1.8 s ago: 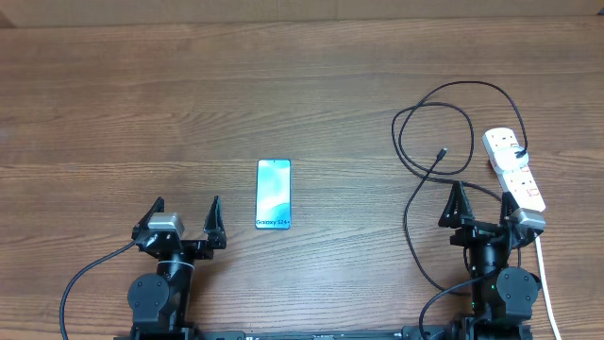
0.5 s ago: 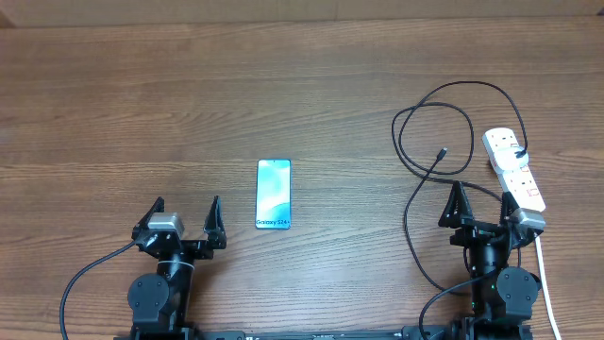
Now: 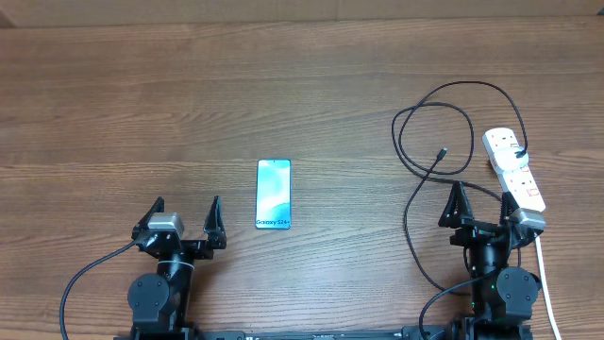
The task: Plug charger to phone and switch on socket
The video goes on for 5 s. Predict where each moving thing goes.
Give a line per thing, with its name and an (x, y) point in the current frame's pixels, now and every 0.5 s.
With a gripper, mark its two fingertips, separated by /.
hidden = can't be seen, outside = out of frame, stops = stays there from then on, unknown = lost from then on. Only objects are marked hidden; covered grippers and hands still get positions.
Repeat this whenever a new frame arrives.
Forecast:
robot's left gripper: (164, 200)/(213, 199) (164, 200)/(213, 199) (164, 200)/(213, 199) (164, 200)/(213, 199) (164, 200)/(213, 199) (164, 200)/(213, 199) (169, 199)/(217, 201) (168, 198)/(217, 199) (171, 184)/(220, 184) (175, 185)/(223, 186) (171, 178)/(221, 178)

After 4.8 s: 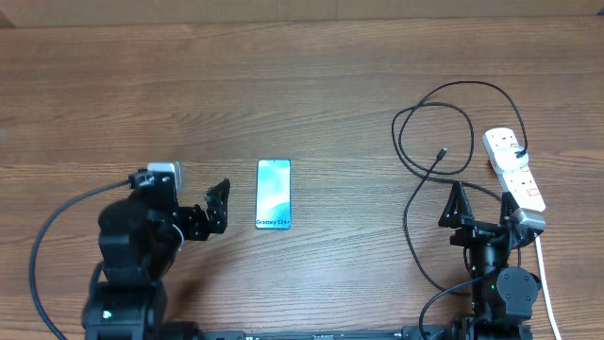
robot's left gripper: (172, 182)/(222, 184) (199, 165)/(249, 170) (229, 176)/(276, 184) (240, 185)/(284, 188) (242, 193)/(285, 191) (248, 194)/(292, 192) (248, 188)/(291, 184) (248, 193)/(290, 190) (254, 192)/(289, 191) (257, 194)/(285, 193) (249, 198)/(290, 193)

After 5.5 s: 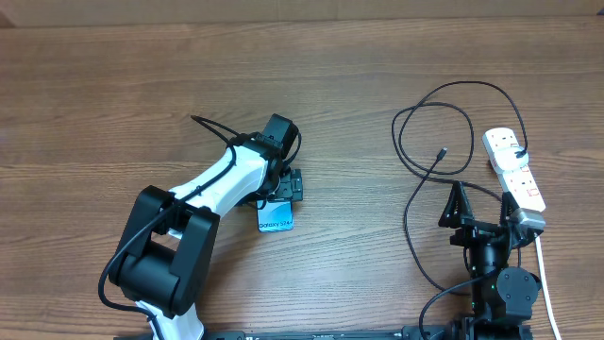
Galaxy smartphone: (274, 196) (274, 197) (274, 197) (273, 191) (275, 183) (288, 187) (290, 187) (290, 186) (289, 185) (286, 179) (281, 167)
robot's left gripper: (249, 198)/(290, 195) (256, 198)/(285, 196) (257, 198)/(284, 196) (258, 190)/(286, 188) (257, 182)/(286, 180) (274, 189)/(303, 184) (276, 193)/(303, 182) (278, 191)/(302, 179) (278, 191)/(302, 179) (275, 182)/(299, 172) (267, 169)/(292, 159)

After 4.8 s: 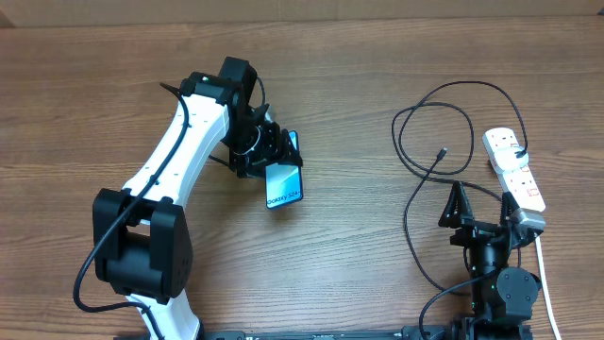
Galaxy smartphone: (282, 170) (279, 161) (281, 157) (282, 153) (284, 148) (289, 141) (293, 138) (307, 145) (314, 147) stops
robot's left gripper: (269, 174)/(294, 164) (267, 166)/(292, 155) (269, 162)/(294, 149) (272, 160)/(296, 146) (274, 156)/(297, 139) (281, 148)/(301, 129) (286, 146)/(305, 126) (302, 153)/(322, 134) stops
robot's right gripper: (458, 185)/(505, 194) (409, 208)/(429, 201) (395, 222)/(407, 215) (397, 211)/(421, 226) (341, 183)/(371, 181) (313, 156)/(339, 158) (299, 152)/(325, 156) (310, 145)/(329, 150) (315, 148)/(327, 151) (313, 148)/(319, 150) (318, 150)/(318, 150)

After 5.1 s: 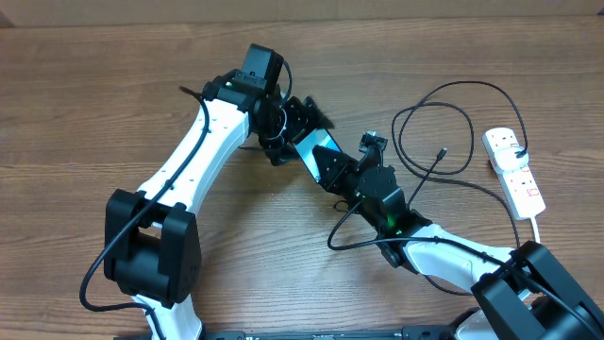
Galaxy smartphone: (314, 146) (322, 148) (313, 157) (304, 165) (293, 168) (280, 169) (279, 169) stops
robot's left gripper: (300, 153)/(331, 126) (247, 122)/(285, 99) (148, 164)/(202, 141) (177, 222)/(212, 195) (249, 191)/(250, 155) (273, 186)/(274, 157) (272, 174)/(271, 153) (271, 168)/(270, 154) (275, 165)/(275, 160) (275, 164)/(275, 164) (266, 166)/(266, 166)
robot's right gripper: (317, 151)/(317, 151) (328, 153)/(328, 153) (310, 170)/(310, 170) (309, 171)/(309, 171) (302, 172)/(302, 172) (282, 173)/(282, 173) (284, 173)/(284, 173) (283, 174)/(283, 174) (283, 172)/(283, 172) (283, 169)/(283, 179) (286, 167)/(307, 183)

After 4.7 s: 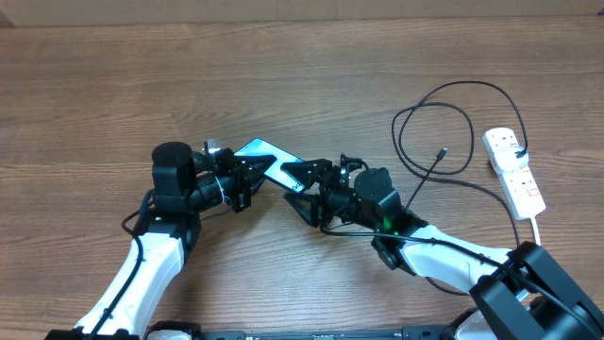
Galaxy smartphone: (273, 165) (276, 170) (279, 175) (288, 178) (288, 178) (288, 178) (288, 173) (286, 128) (288, 120) (291, 126) (293, 127)
black charger cable: (453, 170) (453, 170) (453, 170) (453, 170) (453, 170) (453, 170) (453, 169) (451, 172) (441, 179) (428, 184) (426, 183)
robot's left gripper: (273, 163)/(273, 163) (263, 168)/(263, 168) (276, 170)/(276, 170) (286, 174)/(286, 174) (286, 174)/(286, 174) (286, 173)/(286, 173) (286, 172)/(286, 172) (285, 113)/(285, 113) (287, 122)/(287, 122) (292, 122)/(292, 122) (293, 122)/(293, 122)
robot's right gripper: (283, 169)/(286, 193) (301, 167)/(326, 179) (390, 155)/(430, 177) (444, 139)/(470, 155) (430, 158)/(453, 170) (427, 160)/(443, 167) (437, 157)/(437, 157) (417, 165)/(417, 165) (356, 216)/(356, 216) (319, 205)/(319, 205) (312, 194)/(312, 194)

